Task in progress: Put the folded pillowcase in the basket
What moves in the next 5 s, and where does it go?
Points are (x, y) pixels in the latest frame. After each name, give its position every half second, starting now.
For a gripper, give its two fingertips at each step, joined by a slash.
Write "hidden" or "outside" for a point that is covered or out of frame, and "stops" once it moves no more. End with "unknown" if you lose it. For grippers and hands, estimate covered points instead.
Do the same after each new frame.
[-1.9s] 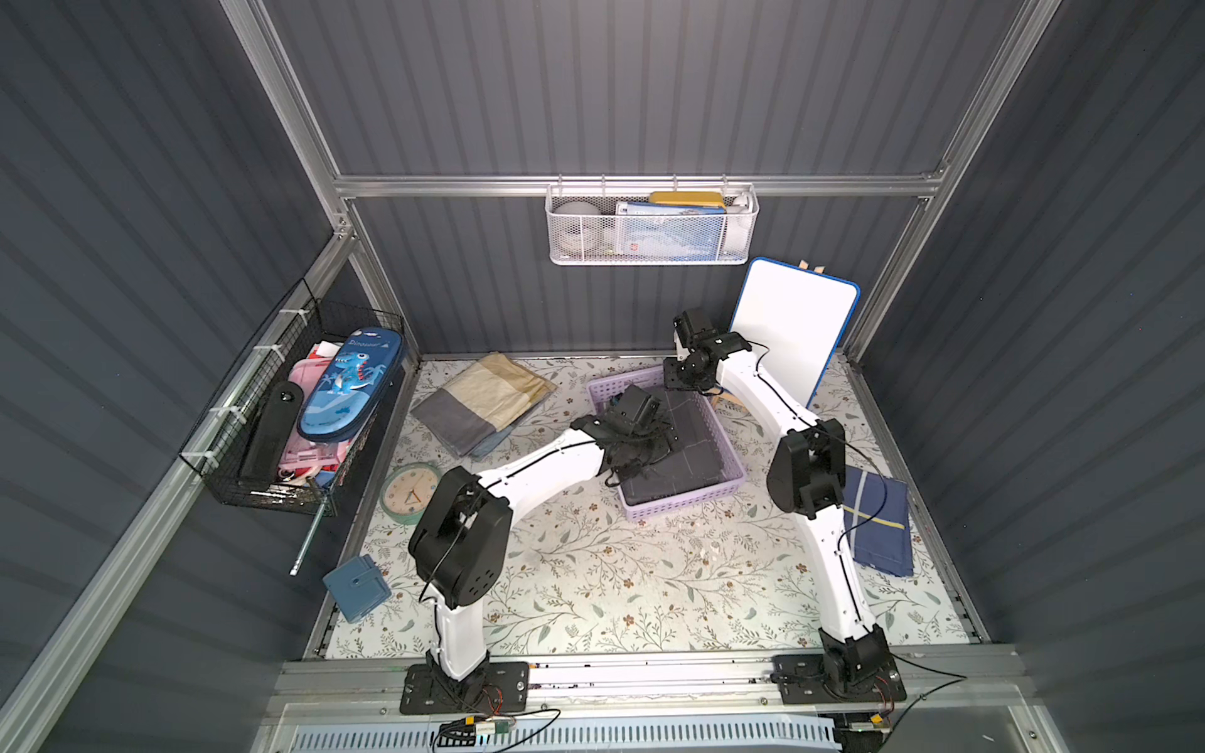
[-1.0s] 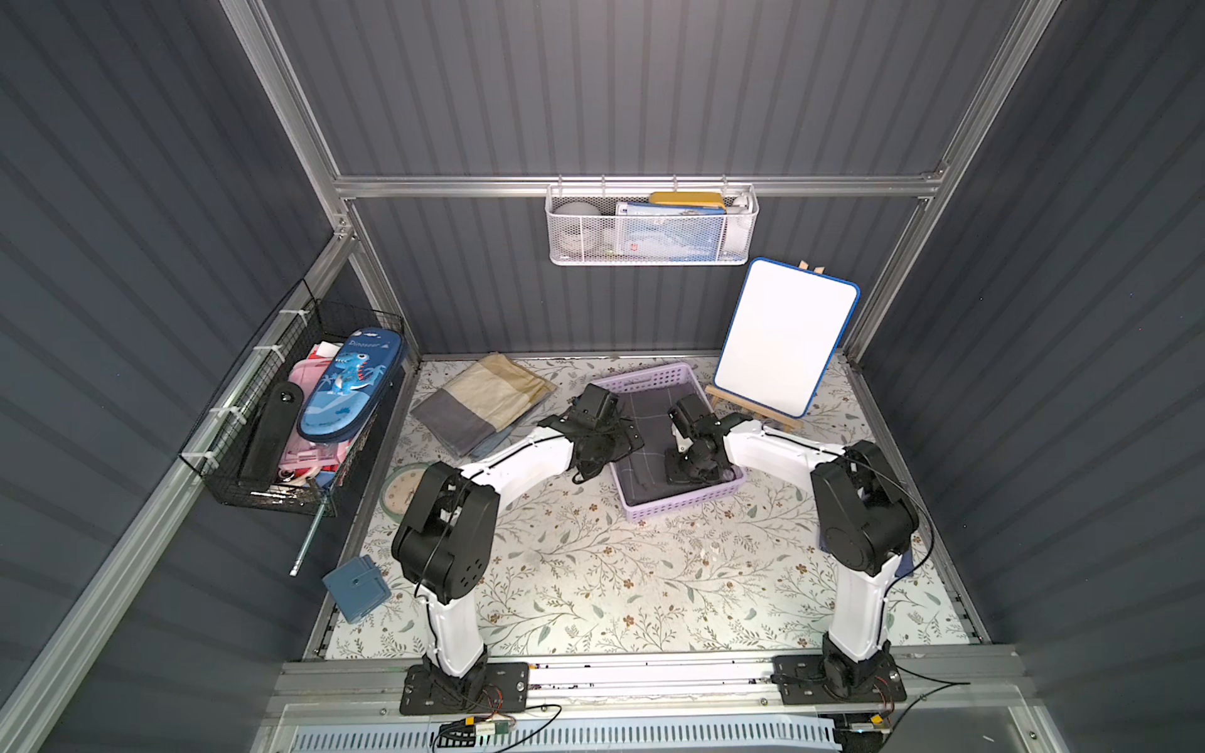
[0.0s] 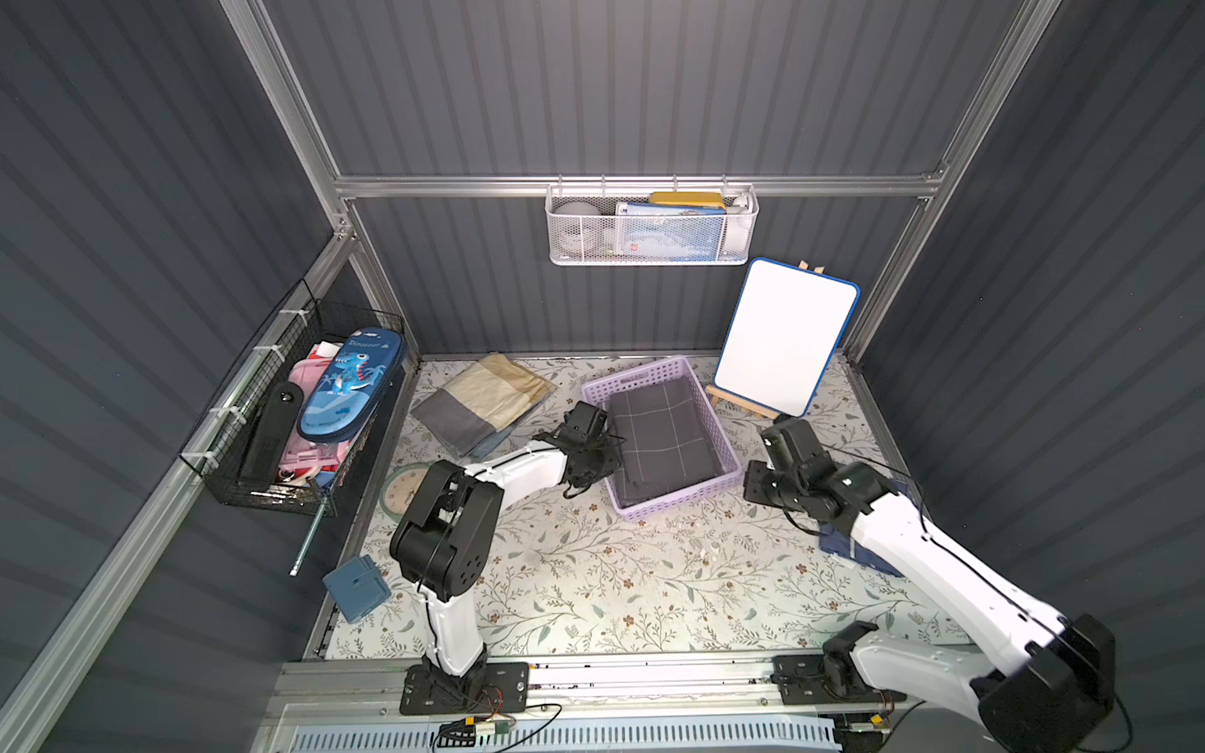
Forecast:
purple plastic basket: (661, 437) (642, 444) (642, 444) (642, 444) (642, 444) (642, 444) (642, 444) (633, 444) (612, 444) (600, 444) (598, 444)
dark grey checked pillowcase: (661, 442) (640, 450) (640, 450) (640, 450) (640, 450) (640, 450) (640, 450) (634, 450) (618, 450) (606, 448) (602, 448)
navy pillowcase with yellow stripe: (872, 520) (872, 520) (871, 519) (866, 518) (852, 519) (809, 527) (780, 537) stops
robot's left gripper: (607, 466)/(609, 465) (571, 449)/(581, 447) (534, 439)/(579, 432) (555, 441)/(598, 431) (609, 452)/(650, 447) (615, 453)/(655, 447) (635, 466)/(677, 461) (617, 464)/(660, 455) (611, 468)/(655, 459) (628, 473)/(672, 466) (709, 534)/(755, 538)
robot's right gripper: (748, 480)/(754, 481) (801, 506)/(809, 510) (809, 510)/(826, 521) (847, 520)/(861, 536) (820, 531)/(833, 545) (767, 538)/(779, 550) (750, 519)/(762, 530) (709, 452)/(724, 460) (646, 471)/(659, 476) (695, 454)/(715, 464) (808, 494)/(829, 510)

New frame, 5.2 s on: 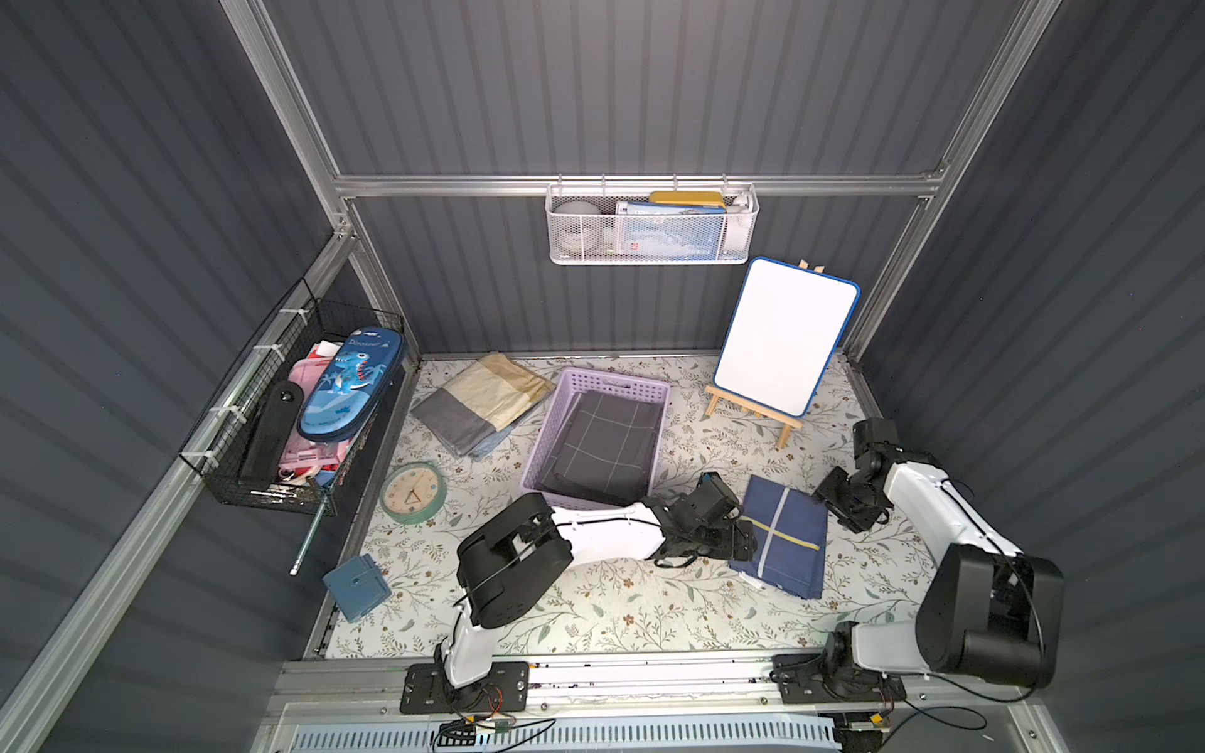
navy pillowcase with yellow stripe: (780, 537) (780, 537) (779, 535) (773, 537) (767, 518) (723, 466) (662, 437) (612, 426) (610, 444) stops
robot's left gripper: (710, 542)/(755, 546) (720, 546)/(759, 550) (730, 555)/(761, 558) (731, 557)/(741, 558) (745, 524)/(747, 524) (693, 479)/(694, 479) (603, 450)/(604, 450) (569, 445)/(571, 445) (547, 464)/(583, 459) (529, 425)/(574, 415) (529, 437)/(573, 427)
robot's right gripper: (817, 502)/(838, 519) (826, 509)/(842, 525) (817, 510)/(823, 516) (814, 518)/(814, 518) (803, 498)/(803, 498) (778, 454)/(778, 454) (695, 417)/(695, 417) (650, 406)/(650, 406) (642, 412)/(657, 416) (661, 422)/(680, 426) (648, 477)/(655, 477)

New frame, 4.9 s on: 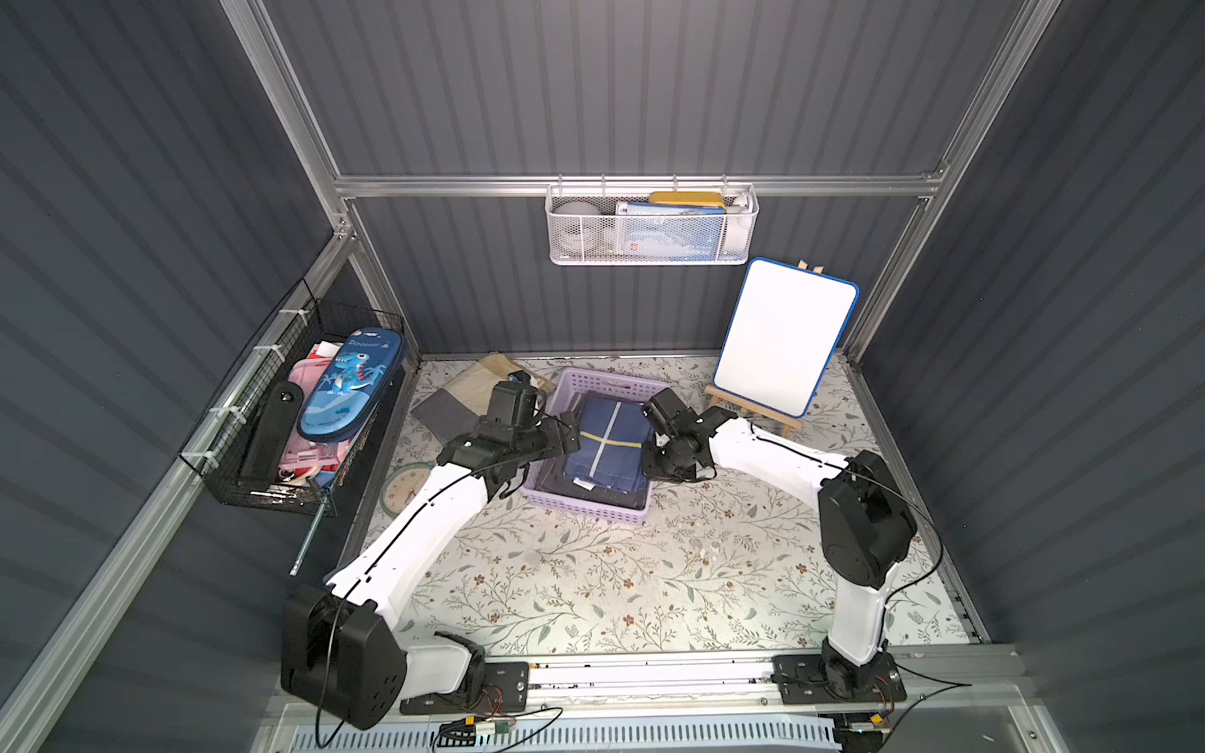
purple plastic basket: (597, 444) (623, 473) (686, 493) (699, 497) (699, 497) (699, 497) (699, 497) (699, 497) (702, 498) (721, 503) (730, 506)
dark grey checked pillowcase: (599, 450) (625, 478) (686, 499) (699, 503) (699, 503) (699, 503) (699, 503) (699, 503) (702, 504) (721, 508) (729, 512)
navy pillowcase with yellow stripe: (610, 444) (633, 473) (695, 494) (708, 499) (708, 499) (708, 499) (708, 499) (709, 499) (714, 499) (727, 497) (730, 499)
beige and grey pillowcase: (482, 405) (482, 405) (482, 405) (482, 406) (482, 409) (494, 415) (545, 436) (563, 458) (561, 460) (561, 461) (555, 476)
robot's left gripper: (530, 437)/(575, 428) (528, 432)/(574, 423) (546, 421)/(589, 415) (527, 401)/(568, 391) (485, 420)/(520, 408) (495, 426)/(530, 413) (579, 459)/(610, 442) (576, 475)/(606, 446) (540, 452)/(576, 430) (538, 477)/(573, 456) (536, 509)/(571, 487)
robot's right gripper: (645, 474)/(656, 474) (683, 501)/(685, 501) (754, 533)/(760, 534) (759, 531)/(777, 531) (750, 514)/(772, 514) (742, 515)/(763, 516) (744, 509)/(764, 511) (713, 513)/(732, 512) (627, 500)/(649, 497) (658, 542)/(672, 539) (681, 540)/(700, 538)

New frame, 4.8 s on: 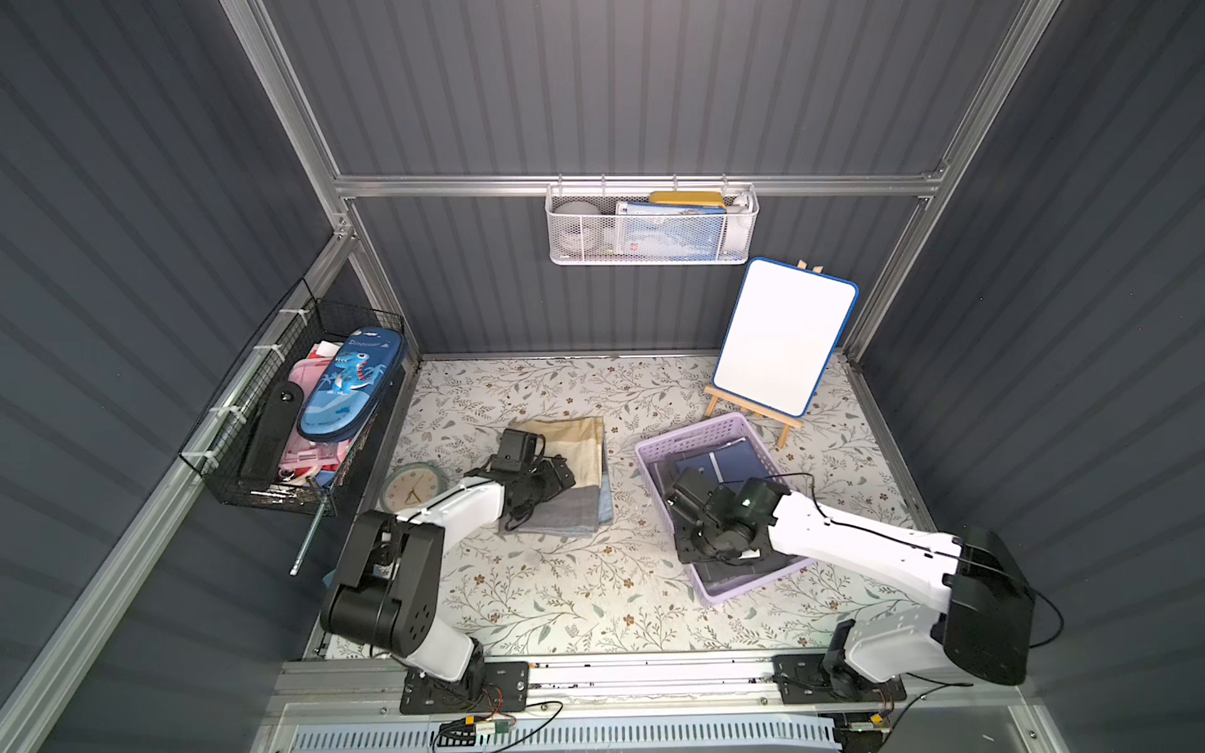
beige and grey pillowcase: (555, 476) (555, 476) (555, 476) (555, 476) (569, 499) (572, 508) (570, 508) (556, 533) (552, 550) (558, 551) (563, 552)
robot's left gripper: (535, 499)/(571, 477) (531, 506)/(567, 484) (552, 447)/(564, 442) (577, 494)/(577, 494) (601, 546)/(601, 546) (578, 527)/(603, 508) (527, 509)/(552, 486) (516, 505)/(541, 482) (512, 506)/(538, 482) (529, 533)/(558, 504) (540, 555)/(568, 526)
robot's right gripper: (681, 550)/(698, 548) (681, 530)/(701, 528) (730, 507)/(734, 507) (704, 508)/(704, 508) (699, 499)/(699, 499) (633, 478)/(636, 478) (585, 495)/(585, 495) (555, 507)/(555, 507) (549, 548)/(549, 548) (582, 500)/(601, 495) (591, 503)/(612, 496)

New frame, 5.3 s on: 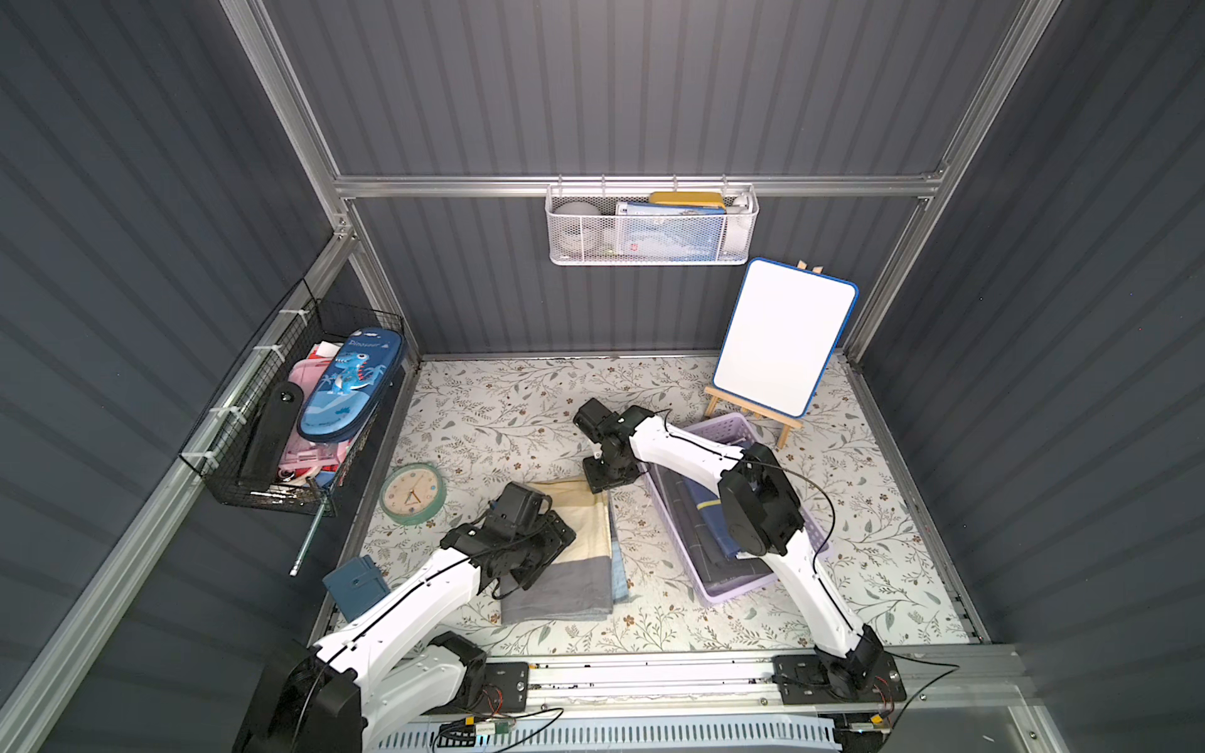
beige and grey pillowcase: (563, 552) (570, 542) (587, 517) (597, 503) (597, 501) (598, 492) (598, 484) (633, 473) (694, 464) (741, 482) (739, 495)
robot's left gripper: (543, 563)/(571, 534) (542, 561)/(570, 531) (534, 568)/(568, 532) (540, 559)/(556, 540) (541, 558)/(563, 539) (560, 559)/(563, 557) (563, 534)/(566, 532) (572, 489)/(575, 487) (678, 488)/(681, 486) (722, 512)/(725, 511) (725, 535)/(728, 534)
robot's right gripper: (592, 491)/(611, 484) (599, 488)/(600, 488) (622, 443)/(623, 443) (620, 442)/(621, 441) (617, 444)/(618, 443) (614, 440)/(615, 440) (615, 439)/(615, 439) (615, 403)/(616, 403) (716, 402)/(717, 402) (737, 414)/(738, 414) (732, 435)/(733, 436)

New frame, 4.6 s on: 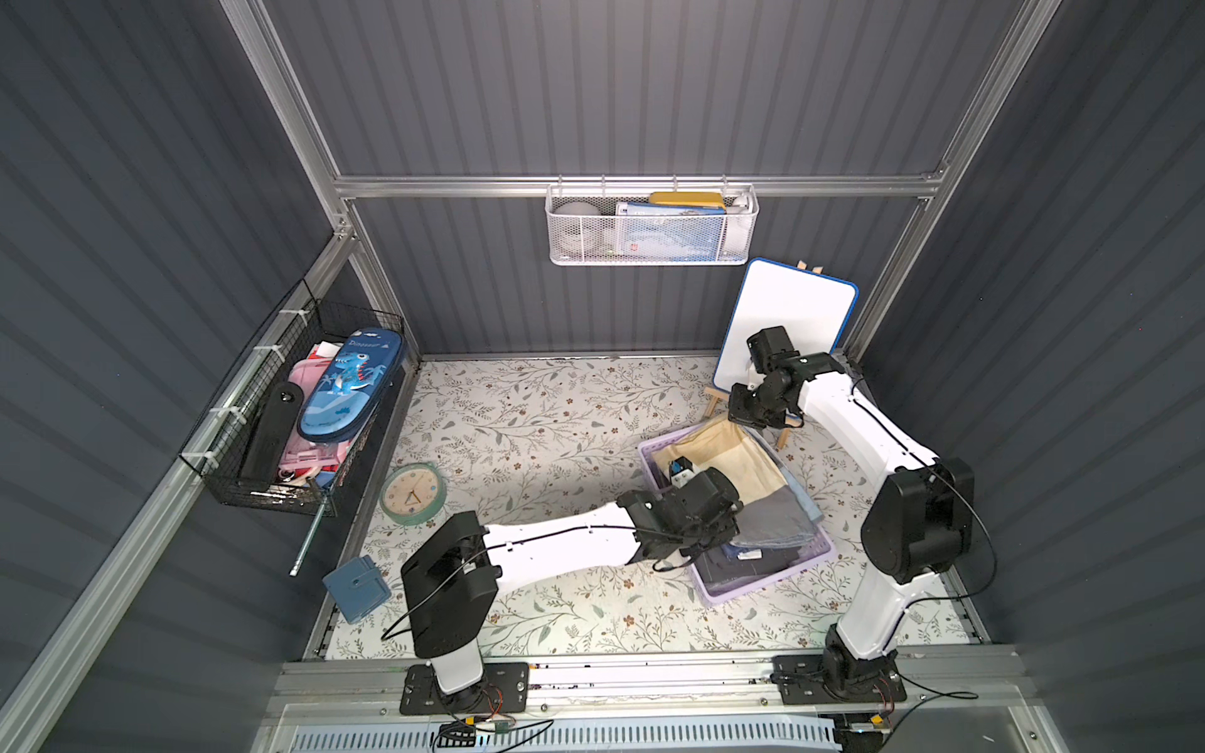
purple plastic basket: (734, 508) (734, 508) (734, 508) (734, 508) (735, 506) (691, 491) (649, 480) (638, 480) (623, 483) stops
dark grey checked pillowcase: (732, 514) (732, 514) (732, 514) (732, 514) (734, 512) (690, 498) (649, 488) (638, 488) hidden hidden hidden
beige and grey pillowcase: (742, 488) (739, 497) (736, 505) (736, 506) (737, 505) (692, 490) (647, 480) (636, 482) (624, 485) stops
robot's left gripper: (727, 524)/(730, 522) (724, 537)/(727, 535) (689, 545)/(734, 522) (669, 516)/(688, 507) (672, 525)/(684, 520) (638, 500)/(639, 500) (568, 493)/(584, 489) (541, 482)/(586, 467) (538, 482)/(583, 465) (508, 412)/(558, 395) (470, 446)/(518, 439)
robot's right gripper: (736, 419)/(737, 419) (731, 437)/(732, 437) (721, 432)/(743, 437) (753, 429)/(780, 436) (760, 444)/(785, 452) (764, 452)/(778, 456) (754, 455)/(771, 460) (683, 500)/(704, 501) (687, 515)/(713, 513) (772, 431)/(832, 437) (784, 451)/(838, 456)

